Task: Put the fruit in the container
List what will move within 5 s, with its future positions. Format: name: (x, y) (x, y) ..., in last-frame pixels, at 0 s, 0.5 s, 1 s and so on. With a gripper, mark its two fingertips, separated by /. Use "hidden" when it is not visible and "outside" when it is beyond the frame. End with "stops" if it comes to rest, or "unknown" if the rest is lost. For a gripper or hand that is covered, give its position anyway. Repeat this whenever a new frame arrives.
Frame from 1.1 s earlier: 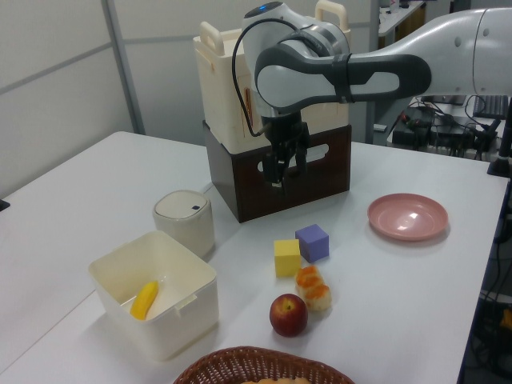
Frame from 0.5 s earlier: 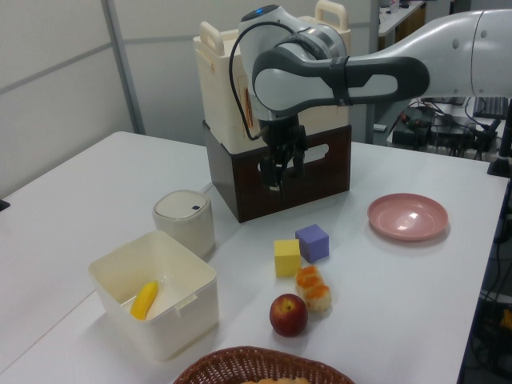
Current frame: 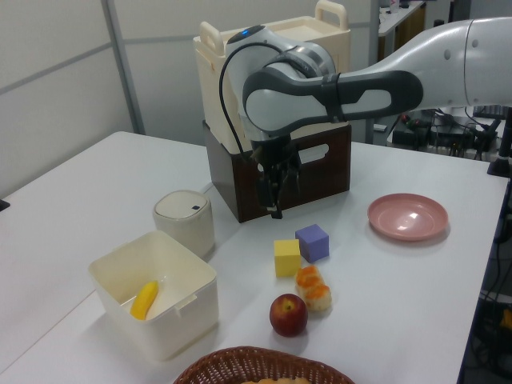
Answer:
red nectarine: (288, 315) (288, 315) (288, 315) (288, 315) (288, 314) (277, 288) (239, 243) (180, 257) (159, 306) (165, 305) (157, 302)
gripper: (295, 192)/(279, 216) (297, 217)/(291, 243) (297, 258)/(294, 286) (297, 290)/(293, 321) (289, 294)/(286, 323) (279, 270)/(274, 295) (252, 225)/(235, 244) (196, 239)/(167, 253) (198, 246)/(163, 264) (256, 211)/(234, 236) (280, 188)/(258, 211)

